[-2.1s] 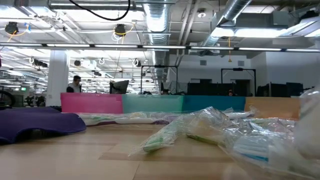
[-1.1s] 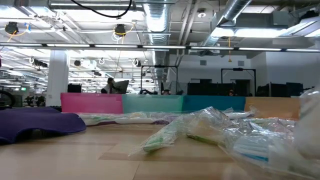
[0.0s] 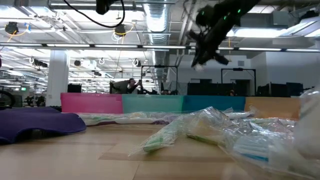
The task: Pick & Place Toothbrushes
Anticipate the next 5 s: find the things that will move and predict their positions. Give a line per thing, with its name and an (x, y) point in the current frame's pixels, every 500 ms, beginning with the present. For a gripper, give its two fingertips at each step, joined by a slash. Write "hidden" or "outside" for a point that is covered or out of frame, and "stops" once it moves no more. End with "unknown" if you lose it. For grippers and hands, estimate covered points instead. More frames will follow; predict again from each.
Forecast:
wrapped white toothbrush: (198, 66) (198, 90) hidden hidden hidden hidden hidden hidden hidden hidden hidden
robot's left gripper: outside (138, 6)/outside (138, 7)/outside (137, 6)/outside (137, 6)/outside (136, 7)/outside (137, 4)/outside outside outside outside outside
robot's right gripper: (192, 68)/(192, 68) (191, 91)/(191, 91) (185, 102)/(185, 102) (185, 106)/(187, 107) (182, 104)/(192, 107) (178, 76)/(187, 81) (178, 34)/(185, 43) (200, 12)/(204, 27) (221, 38)/(216, 50) (212, 66)/(206, 69) (222, 89)/(215, 91)

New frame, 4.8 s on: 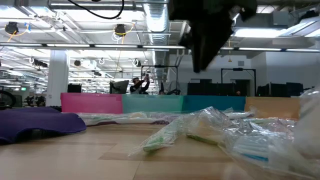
wrapped purple and white toothbrush: (224, 114) (224, 114) (224, 114) (225, 115) (225, 115) (223, 115) (217, 99) (209, 79) (197, 57) (187, 34) (182, 17)
wrapped toothbrush with green bristles: (171, 132) (171, 132) (171, 132) (171, 132) (171, 132) (171, 132) (167, 132) (163, 133) stops
robot's right gripper: (203, 70)/(198, 72) (230, 103)/(222, 103) (218, 103)/(208, 104) (220, 117)/(210, 116) (224, 126)/(215, 125) (223, 127)/(218, 127) (218, 110)/(217, 110) (208, 82)/(208, 82) (193, 59)/(193, 59) (179, 35)/(179, 35) (172, 8)/(172, 8)

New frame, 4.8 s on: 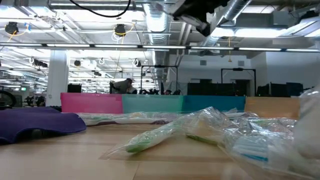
robot's right gripper: (174, 17)/(174, 18) outside outside outside outside outside outside outside outside outside outside

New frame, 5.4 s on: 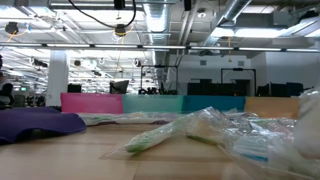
wrapped purple and white toothbrush: hidden (149, 20) (166, 46) (167, 75) (169, 92) (167, 93) (167, 90) (166, 89) hidden hidden hidden
robot's left gripper: outside (151, 12)/(152, 10) (171, 51)/(172, 50) (170, 74)/(171, 74) (169, 93)/(170, 93) (170, 101)/(171, 100) (173, 98)/(173, 97) (170, 99)/(171, 99) (171, 104)/(172, 104) (171, 104)/(173, 103) (169, 105)/(176, 101)
robot's right gripper: outside outside outside/(189, 5) outside outside outside/(211, 2) outside/(211, 4) outside/(211, 4) outside/(211, 4) outside/(212, 5) outside/(212, 7)

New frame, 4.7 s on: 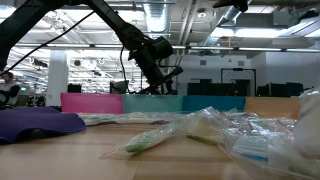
robot's left gripper: (170, 104)/(174, 102) (169, 105)/(177, 100) (171, 79)/(177, 74) (173, 35)/(177, 28) (180, 9)/outside outside outside outside (122, 19)/(122, 11) (132, 9)/outside (134, 8)/outside
robot's right gripper: outside/(212, 7) outside/(212, 7) outside/(212, 7) outside/(214, 9) outside/(216, 11) outside/(213, 7) outside outside/(178, 7) (209, 24)/(216, 39) (230, 23)/(233, 40) (230, 28)/(231, 47)

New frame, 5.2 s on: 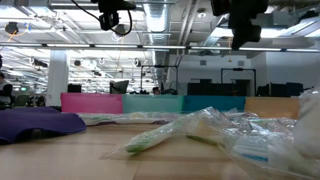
robot's left gripper: (134, 7)/outside (131, 1)/outside (132, 4)/outside (133, 3)/outside (135, 1)/outside outside outside outside stops
robot's right gripper: (231, 29)/(233, 48) (244, 27)/(246, 47) (259, 78)/(262, 88) (247, 88)/(261, 95) (253, 100)/(267, 107) (250, 100)/(264, 107) (243, 101)/(258, 106) (243, 108)/(260, 115) (247, 114)/(263, 120) (249, 118)/(262, 124) (257, 124)/(264, 126)

